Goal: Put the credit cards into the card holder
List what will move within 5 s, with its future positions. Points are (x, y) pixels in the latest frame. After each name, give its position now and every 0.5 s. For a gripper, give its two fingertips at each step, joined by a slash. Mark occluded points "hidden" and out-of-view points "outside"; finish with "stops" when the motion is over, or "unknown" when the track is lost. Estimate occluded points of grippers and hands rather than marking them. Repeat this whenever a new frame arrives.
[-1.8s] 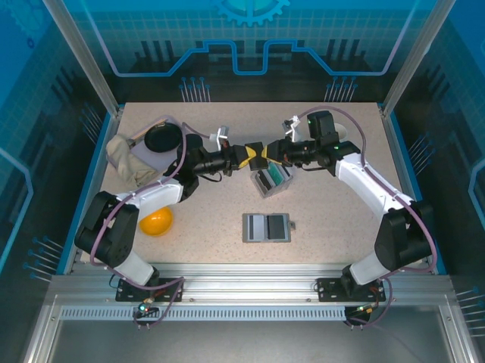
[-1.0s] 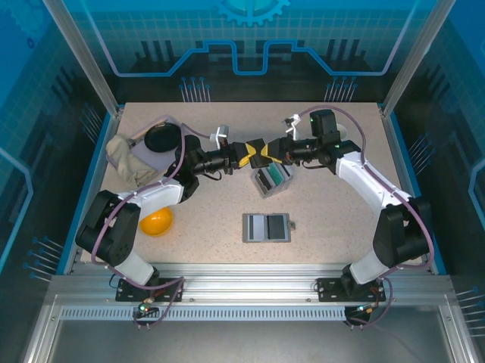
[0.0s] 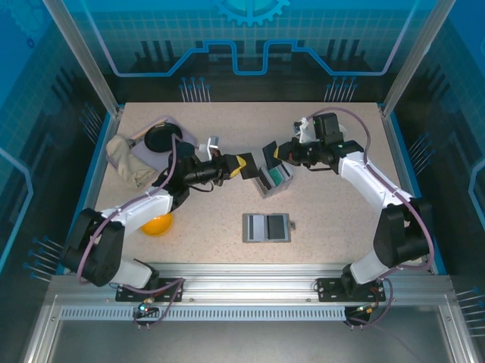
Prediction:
black credit card: (247, 166) (238, 181) (238, 181) (242, 178) (246, 175) (249, 170) (261, 179) (287, 225) stops
black credit card: (271, 155) (264, 175) (264, 178) (264, 179) (264, 180) (264, 180) hidden (264, 180) stops
robot's left gripper: (245, 164)/(245, 163) (234, 178)/(234, 178) (234, 179)/(234, 178) (236, 178)/(237, 178) (243, 173)/(243, 173) (247, 168)/(247, 167) (241, 185)/(247, 178) (238, 220)/(250, 216) (238, 228)/(249, 225) (239, 230)/(247, 227) (240, 230)/(246, 228)
robot's right gripper: (276, 155)/(276, 155) (263, 177)/(263, 177) (265, 175)/(266, 175) (263, 172)/(273, 169) (257, 167)/(264, 170) (252, 171)/(255, 174) (266, 180)/(266, 180) (291, 224)/(291, 224) (292, 224)/(292, 224) (291, 225)/(292, 225) (287, 223)/(288, 223)

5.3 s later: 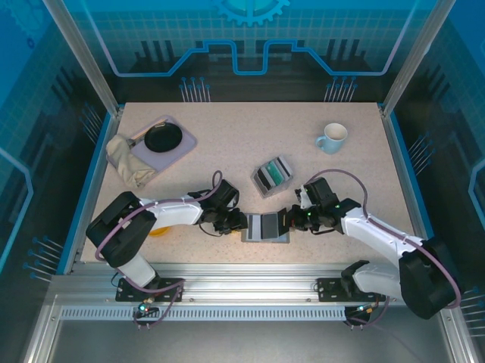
black credit card: (283, 222) (274, 219) (269, 218) (270, 217) (272, 220) (270, 223) (266, 225) (262, 226) (262, 226) (258, 225) (258, 225)
robot's right gripper: (285, 222)/(286, 222) (278, 217)/(278, 217) (273, 219)/(274, 219) (270, 219)/(270, 219) (275, 219)/(276, 219) (275, 225)/(275, 225) (271, 227)/(272, 227) (266, 228)/(269, 229) (270, 231)/(272, 232) (266, 229)/(267, 229) (265, 218)/(271, 221)

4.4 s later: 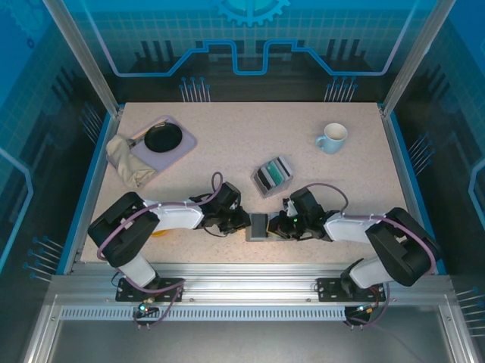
robot's left gripper: (245, 227)/(249, 225) (243, 226)/(249, 224) (240, 207)/(251, 201) (250, 189)/(260, 182) (254, 189)/(263, 182) (255, 188)/(264, 179) (257, 187)/(264, 181) (253, 189)/(260, 184) (251, 191)/(257, 187) stops
robot's right gripper: (267, 229)/(268, 230) (264, 225)/(268, 227) (275, 175)/(283, 175) (272, 171)/(278, 169) (273, 174)/(280, 171) (275, 174)/(282, 171) (275, 173)/(283, 170) (273, 176)/(280, 172) (271, 181)/(278, 176) stops

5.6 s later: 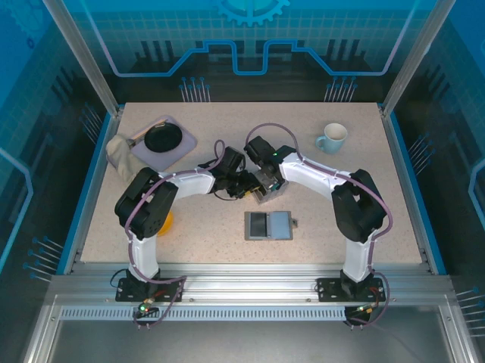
green credit card: hidden hidden hidden (274, 176) (273, 174) (273, 171) (271, 171) (270, 172) (264, 174) (255, 178) (246, 182)
robot's left gripper: (251, 191)/(257, 187) (250, 193)/(255, 189) (244, 192)/(254, 186) (253, 183)/(260, 173) (265, 179)/(268, 173) (267, 175)/(269, 172) (268, 174)/(269, 171) (266, 171)/(266, 169) (260, 178)/(260, 178) (243, 182)/(243, 182) (240, 185)/(240, 185)
robot's right gripper: (273, 175)/(274, 174) (272, 172)/(272, 172) (280, 173)/(280, 173) (282, 176)/(282, 176) (279, 172)/(279, 172) (283, 172)/(283, 172) (283, 172)/(283, 172) (287, 172)/(287, 172) (287, 173)/(287, 173) (274, 173)/(274, 173) (272, 179)/(272, 179)

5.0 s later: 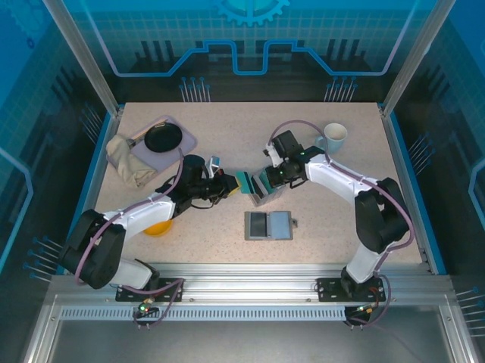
green credit card: (246, 182) (252, 191) (259, 214) (262, 221) (264, 223) (268, 225) (275, 225) stops
robot's left gripper: (240, 185)/(240, 185) (241, 188)/(241, 188) (258, 218)/(258, 218) (258, 222)/(258, 222) (261, 226)/(261, 226) (262, 229)/(262, 229) (271, 228)/(271, 228) (273, 229)/(275, 228) (262, 220)/(273, 219) (236, 203)/(248, 197) (245, 193)/(255, 186)
robot's right gripper: (272, 179)/(272, 179) (271, 181)/(279, 178) (284, 208)/(299, 208) (284, 221)/(299, 222) (288, 223)/(293, 223) (288, 223)/(292, 223) (288, 223)/(291, 223) (288, 223)/(292, 223) (294, 212)/(305, 214) (288, 183)/(300, 184) (283, 177)/(295, 176)

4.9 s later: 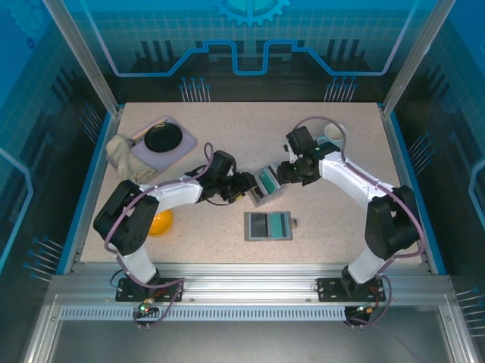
white credit card: (275, 177) (275, 177) (275, 177) (274, 178) (274, 178) (274, 178) (274, 178) (273, 177) (273, 175) (279, 191) (286, 218)
robot's left gripper: (244, 194)/(255, 186) (246, 195)/(255, 188) (248, 194)/(254, 190) (247, 194)/(253, 191) (248, 194)/(253, 191) (248, 194)/(253, 191) (248, 194)/(253, 191) (248, 194)/(253, 191) (248, 194)/(253, 191) (243, 194)/(252, 188) (235, 223)/(247, 218)
robot's right gripper: (283, 178)/(295, 177) (282, 175)/(294, 173) (279, 176)/(291, 173) (274, 178)/(287, 174) (275, 177)/(286, 173) (276, 177)/(286, 172) (276, 176)/(282, 173) (278, 173)/(281, 171) (276, 170)/(276, 170) (288, 186)/(288, 186) (294, 221)/(294, 221)

